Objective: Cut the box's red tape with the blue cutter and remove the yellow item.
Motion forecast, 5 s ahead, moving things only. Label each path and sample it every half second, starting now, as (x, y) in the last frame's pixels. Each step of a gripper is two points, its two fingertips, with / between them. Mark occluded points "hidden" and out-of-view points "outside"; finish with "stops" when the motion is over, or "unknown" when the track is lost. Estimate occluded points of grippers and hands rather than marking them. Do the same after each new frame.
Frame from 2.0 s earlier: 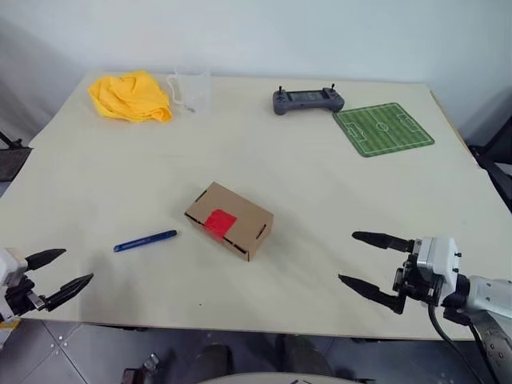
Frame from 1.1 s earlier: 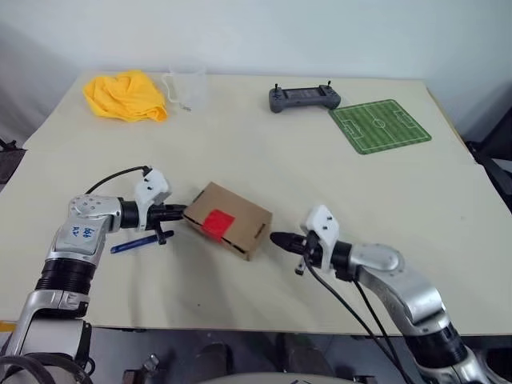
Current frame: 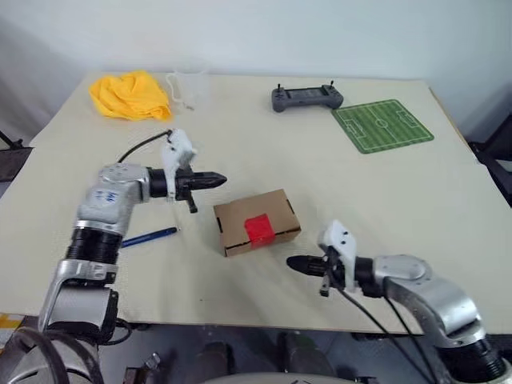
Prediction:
cardboard box with red tape: (256, 224) (263, 224) (284, 229) (288, 230) (289, 230) (291, 231) (291, 231) (291, 231) (291, 231) (292, 232) (296, 235)
blue cutter: (146, 238) (148, 237) hidden hidden (148, 237) (149, 237) (148, 238) (151, 238) (155, 238) (165, 244) (214, 272)
left gripper: (226, 178)/(226, 180) (234, 226)/(234, 229) (256, 243)/(256, 247) (221, 239)/(226, 244) (129, 228)/(144, 243) (100, 231)/(113, 260) (136, 229)/(142, 254) (142, 238)/(144, 251) (146, 241)/(147, 246) (156, 245)/(156, 251) (206, 267)/(205, 276)
right gripper: (287, 260)/(286, 262) (290, 220)/(289, 223) (305, 210)/(304, 213) (316, 207)/(313, 220) (322, 215)/(317, 256) (308, 227)/(304, 285) (311, 227)/(304, 283) (310, 223)/(301, 278) (305, 222)/(297, 277) (305, 225)/(298, 281) (320, 252)/(316, 305)

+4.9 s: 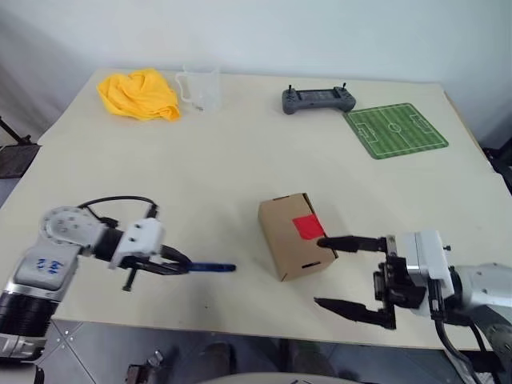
cardboard box with red tape: (297, 236) (294, 232) (299, 234) (302, 234) (302, 234) (303, 234) stops
blue cutter: (199, 267) (274, 290) (291, 298) (293, 297) (291, 297) (294, 292) (328, 271) (331, 271) (332, 266) stops
left gripper: (192, 263)/(190, 271) (264, 284)/(262, 294) (274, 292)/(272, 301) (277, 292)/(275, 301) (279, 292)/(277, 301) (284, 286)/(282, 295) (316, 263)/(312, 272) (319, 262)/(314, 272) (320, 255)/(314, 267) (326, 242)/(313, 267) (304, 234)/(289, 282)
right gripper: (317, 242)/(314, 299) (331, 293)/(326, 329) (313, 299)/(311, 304) (306, 295)/(304, 300) (292, 292)/(291, 297) (314, 281)/(309, 292) (337, 265)/(319, 285) (331, 258)/(316, 273) (325, 262)/(314, 275) (329, 265)/(322, 274) (342, 266)/(338, 273)

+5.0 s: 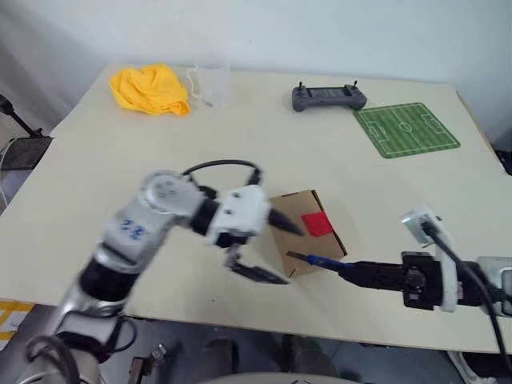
blue cutter: (331, 265) (400, 237) (375, 218) (355, 208) (348, 210) (345, 212) (342, 215) (338, 218) (337, 222) (342, 228) (346, 231)
left gripper: (304, 234)/(289, 282) (254, 210)/(252, 232) (278, 206)/(277, 212) (292, 210)/(291, 213) (297, 215)/(296, 218) (301, 219)/(300, 222) (304, 222)/(303, 226) (308, 224)/(307, 227) (312, 229)/(312, 232) (317, 234)/(316, 237) (320, 237)/(319, 240)
right gripper: (342, 266)/(338, 273) (412, 244)/(408, 251) (382, 221)/(378, 228) (358, 210)/(354, 216) (351, 212)/(347, 219) (348, 216)/(344, 222) (346, 219)/(342, 225) (342, 223)/(338, 229) (341, 228)/(337, 234) (348, 235)/(344, 241) (354, 238)/(350, 244)

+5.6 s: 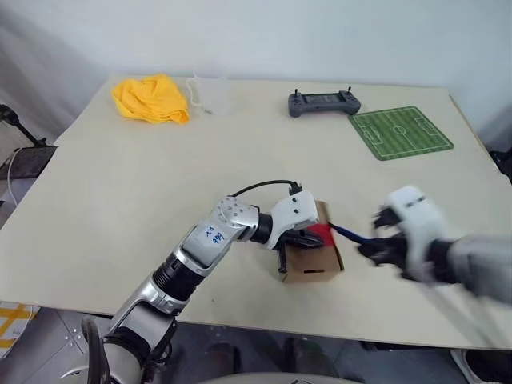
cardboard box with red tape: (310, 242) (330, 261) (329, 258) (338, 263) (328, 260) (319, 258) (312, 245) (308, 234) stops
blue cutter: (350, 235) (396, 302) (390, 237) (397, 214) (378, 234) (339, 217) (335, 198) (354, 190) (355, 201) (346, 208) (341, 210)
left gripper: (324, 241)/(323, 244) (330, 250)/(330, 253) (315, 236)/(314, 239) (287, 224)/(287, 226) (293, 243)/(292, 246) (285, 248)/(284, 252) (286, 236)/(285, 240) (294, 217)/(294, 220) (306, 215)/(306, 218) stops
right gripper: (362, 242)/(358, 249) (414, 297)/(411, 310) (402, 238)/(398, 248) (402, 222)/(398, 228) (381, 242)/(377, 248) (344, 223)/(339, 228) (340, 203)/(335, 209) (360, 194)/(355, 201) (361, 204)/(357, 211) (350, 211)/(346, 218) (347, 214)/(343, 220)

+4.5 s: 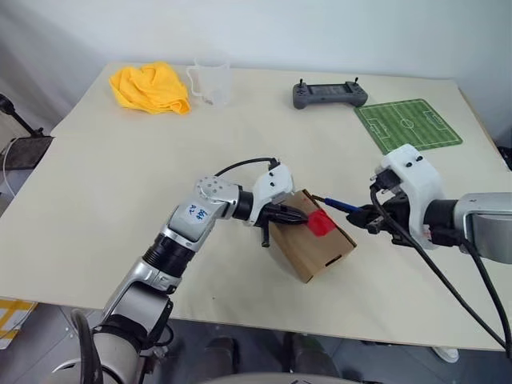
blue cutter: (346, 208) (341, 210) (338, 206) (341, 210) (345, 210) (342, 200) (343, 219) (345, 194) (339, 214) (344, 218) (350, 222)
right gripper: (350, 211)/(346, 218) (347, 214)/(343, 220) (343, 210)/(339, 216) (347, 214)/(343, 220) (350, 214)/(346, 220) (346, 203)/(342, 210) (347, 222)/(343, 229) (349, 197)/(345, 203) (344, 218)/(340, 224) (350, 222)/(346, 228) (355, 225)/(351, 231)

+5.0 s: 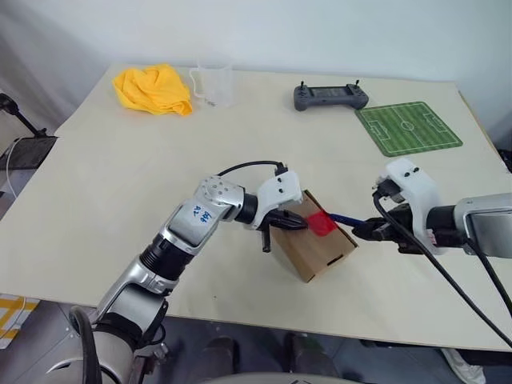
cardboard box with red tape: (311, 236) (311, 236) (311, 236) (310, 236) (306, 235) (301, 235) (297, 237) (296, 238) (298, 238) stops
blue cutter: (350, 222) (359, 232) (381, 237) (417, 213) (409, 238) (402, 241) (398, 239) (396, 239) (399, 242) (402, 243) (405, 244)
left gripper: (308, 223)/(307, 226) (309, 224)/(308, 227) (304, 222)/(303, 225) (279, 214)/(278, 217) (247, 236)/(246, 240) (248, 239)/(248, 241) (261, 234)/(261, 237) (264, 231)/(263, 234) (244, 221)/(243, 224) (268, 226)/(267, 229) (288, 230)/(287, 234)
right gripper: (355, 225)/(351, 231) (365, 236)/(360, 242) (389, 241)/(384, 248) (427, 215)/(419, 223) (447, 218)/(422, 231) (416, 223)/(397, 237) (359, 241)/(351, 250) (332, 248)/(328, 256) (366, 234)/(346, 250) (345, 235)/(336, 245) (330, 238)/(329, 241)

